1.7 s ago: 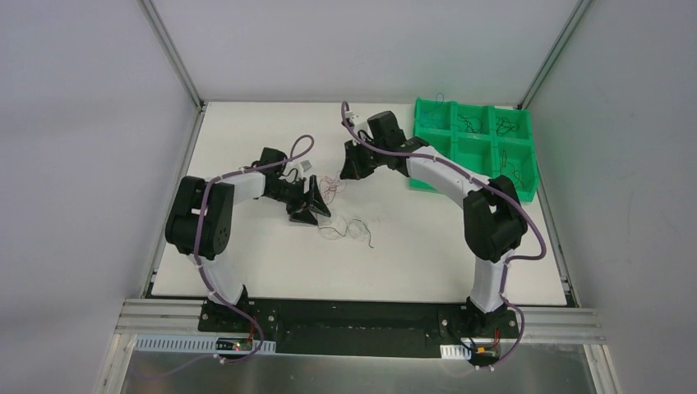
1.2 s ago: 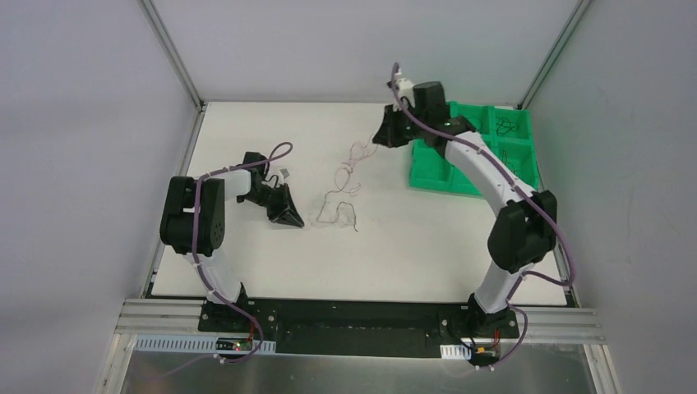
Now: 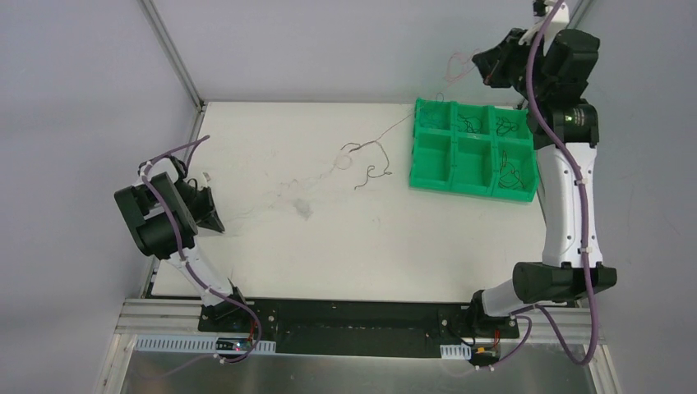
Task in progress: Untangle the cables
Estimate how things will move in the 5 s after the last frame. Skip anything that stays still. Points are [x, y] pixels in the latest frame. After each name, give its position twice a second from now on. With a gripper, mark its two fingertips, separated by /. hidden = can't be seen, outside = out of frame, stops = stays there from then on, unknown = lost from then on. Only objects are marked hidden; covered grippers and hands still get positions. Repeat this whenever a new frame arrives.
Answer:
red cable: [441, 87] [499, 58] [539, 41] [497, 87] [479, 140] [471, 163] [468, 168] [468, 168] [468, 168] [468, 168] hidden
dark cable: [369, 162] [394, 182] [415, 198] [415, 198] [415, 198] [415, 198] [415, 198] [415, 198] [414, 198] [410, 195] [374, 185]
white cable: [285, 197] [278, 209] [271, 219] stops
white cable: [302, 206] [293, 211] [286, 214] stops
robot's left gripper: [222, 230]/[223, 230] [215, 236]/[216, 235] [221, 228]/[235, 221] [255, 193]/[270, 193] [256, 192]/[271, 192] [256, 192]/[271, 191] [256, 191]/[271, 191] [258, 193]/[273, 191] [257, 194]/[273, 193] [259, 188]/[278, 189] [314, 146]/[328, 173]
robot's right gripper: [475, 57]/[475, 57] [558, 32]/[558, 32] [579, 22]/[579, 22] [526, 67]/[526, 67] [509, 114]/[509, 114] [488, 134]/[488, 134] [461, 139]/[477, 139] [386, 192]/[398, 187] [388, 196]/[391, 194] [389, 187]/[389, 187] [369, 152]/[369, 152]

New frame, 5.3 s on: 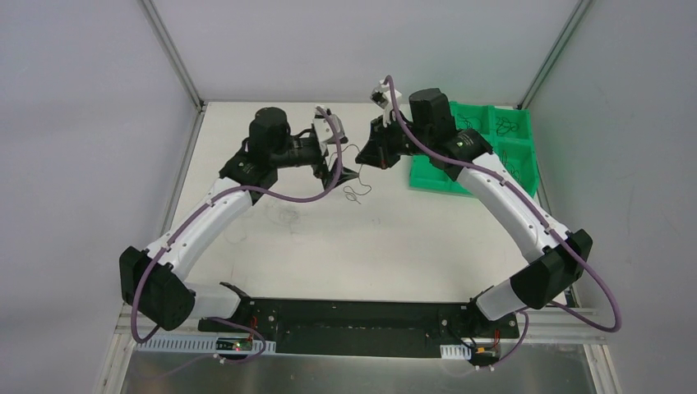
dark cable: [353, 178] [370, 176] [378, 163] [398, 134] [457, 106] [516, 77] [513, 110] [510, 122] stops
robot's left gripper: [346, 138]/[358, 172] [365, 162]/[367, 167] [369, 156]/[369, 157] [363, 141]/[375, 171] [345, 154]/[362, 180] [336, 157]/[354, 182] [331, 161]/[351, 184] [331, 160]/[350, 183] [329, 162]/[349, 184] [302, 162]/[325, 177] [255, 180]/[280, 187]
robot's right gripper: [357, 159]/[357, 159] [350, 152]/[350, 152] [367, 143]/[367, 143] [422, 103]/[422, 103] [533, 48]/[533, 48] [538, 60]/[538, 60] [534, 101]/[534, 101] [538, 125]/[538, 125] [520, 121]/[520, 121] [505, 121]/[517, 121] [526, 86]/[545, 86]

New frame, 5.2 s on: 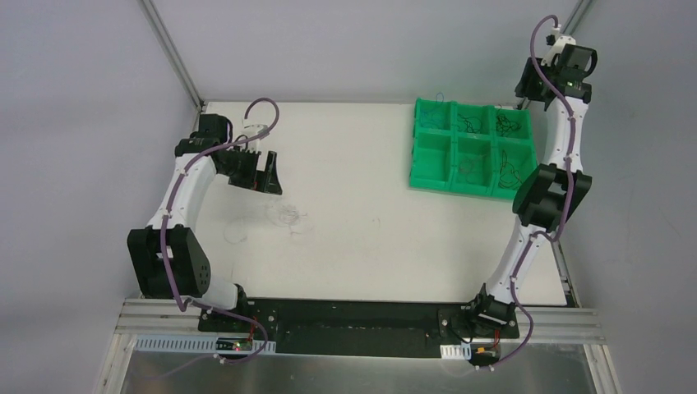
white cable: [268, 222] [281, 224] [320, 225] [326, 216] [326, 222] [326, 220] [329, 219] [330, 217] [329, 213] [308, 185] [283, 148]
white cable: [286, 214] [297, 216] [330, 220] [335, 220] [340, 224] [342, 223] [343, 223] [344, 222] [344, 222] [336, 214] [328, 200]
robot's left gripper: [258, 186]/[281, 191] [252, 208]/[275, 214] [322, 198]/[323, 199] [327, 191]/[327, 192] [312, 200]/[320, 201] [302, 219]/[313, 214] [315, 218]/[318, 216] [318, 213]/[318, 213] [318, 210]/[319, 209] [298, 173]/[299, 173] [252, 115]/[252, 115]
robot's right gripper: [517, 90]/[532, 92] [457, 117]/[476, 123] [413, 155]/[429, 160] [353, 186]/[367, 185] [342, 192]/[356, 190] [343, 199]/[357, 197] [350, 198]/[362, 196] [357, 175]/[370, 173] [355, 192]/[367, 194] [374, 187]/[374, 187] [383, 183]/[383, 183]

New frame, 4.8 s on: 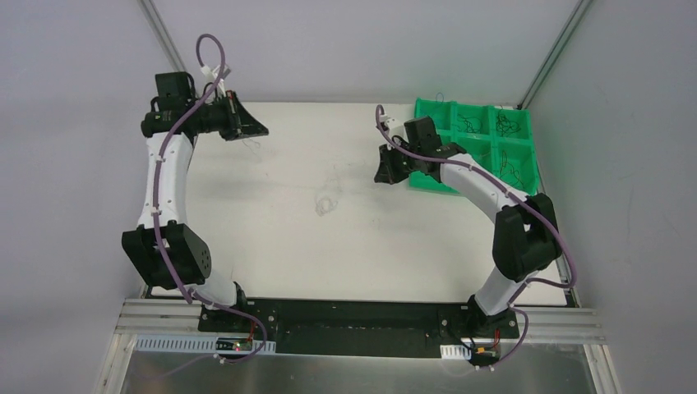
white cable: [279, 159] [289, 131] [322, 149] [343, 163] [349, 174] [365, 205] [369, 209] [410, 139] [421, 120] [432, 102] [437, 105]
robot's left gripper: [264, 127]/[264, 127] [243, 91]/[243, 90] [295, 96]/[295, 96] [362, 136]/[362, 136] [365, 141]/[366, 141] [368, 149]/[368, 149] [363, 145]/[370, 145] [316, 126]/[333, 125] [314, 134]/[331, 135] stops
robot's right gripper: [378, 180]/[378, 180] [391, 183]/[391, 183] [391, 160]/[391, 160] [367, 154]/[367, 154] [361, 153]/[362, 153] [359, 161]/[367, 160] [369, 154]/[369, 154] [432, 74]/[432, 74] [454, 26]/[454, 26] [466, 14]/[466, 14] [466, 50]/[466, 50]

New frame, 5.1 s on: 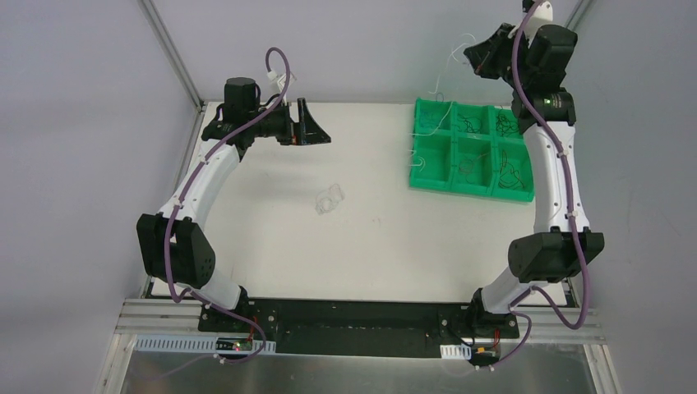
white cable: [438, 107] [452, 98] [442, 128] [434, 147] [428, 162] [432, 164] stops
white cable: [329, 199] [329, 199] [329, 199] [329, 199] [329, 199] [329, 199] [329, 199] [331, 200] [330, 216] [336, 197] [351, 179]
robot's left gripper: [314, 137]/[331, 138] [314, 138]/[331, 138] [314, 140]/[331, 141] [312, 144]/[330, 144] [307, 153]/[325, 153] [300, 168]/[321, 169] [303, 192]/[319, 192] [328, 204]/[329, 204] [338, 185]/[338, 185] [342, 169]/[343, 170] [353, 148]/[353, 148]
robot's right gripper: [468, 50]/[468, 50] [489, 29]/[489, 29] [467, 87]/[467, 87] [449, 122]/[449, 122] [434, 149]/[434, 149] [428, 136]/[440, 138] [430, 140]/[449, 141] [405, 164]/[422, 165] [356, 173]/[373, 176] [358, 166]/[373, 161] [333, 174]/[349, 153]

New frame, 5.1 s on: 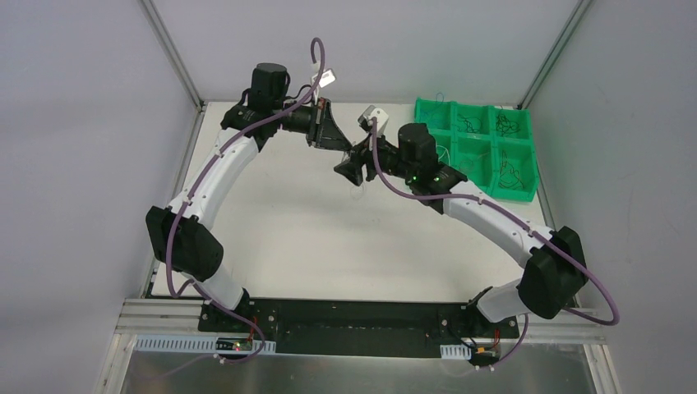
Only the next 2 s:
white cable: [355, 176] [386, 158] [435, 147] [435, 159] [435, 170]
robot's left gripper: [354, 146]/[355, 146] [327, 122]/[340, 127] [317, 132]/[334, 137] [311, 141]/[329, 147] [306, 150]/[326, 156]
robot's right gripper: [335, 167]/[346, 154] [386, 140]/[386, 140] [436, 123]/[436, 123] [429, 148]/[429, 148] [422, 164]/[435, 160]

